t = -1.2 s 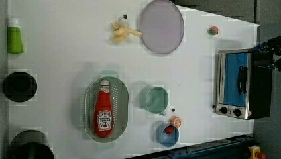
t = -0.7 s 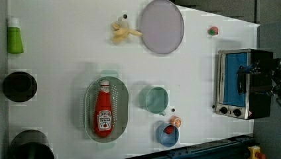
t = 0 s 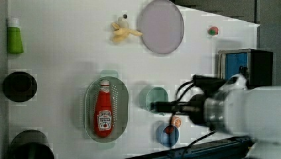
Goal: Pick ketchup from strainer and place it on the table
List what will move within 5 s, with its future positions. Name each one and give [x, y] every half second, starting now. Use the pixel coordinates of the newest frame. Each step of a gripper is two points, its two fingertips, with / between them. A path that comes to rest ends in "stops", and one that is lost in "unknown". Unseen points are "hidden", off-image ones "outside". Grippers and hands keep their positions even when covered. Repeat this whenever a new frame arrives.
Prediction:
red ketchup bottle: [103, 111] [103, 111] [103, 111] [103, 111] [105, 110] [106, 111] [125, 103] [162, 82] [198, 70] [213, 77] [195, 80]
black robot gripper: [151, 106]/[163, 108] [111, 119]/[120, 123] [101, 117]/[113, 119] [94, 113]/[110, 113] [97, 110]/[112, 110] [99, 111]/[113, 111] [118, 104]/[131, 105] [155, 81]/[168, 81] [193, 68]/[204, 69] [209, 75]/[220, 77] [191, 78]/[201, 80]

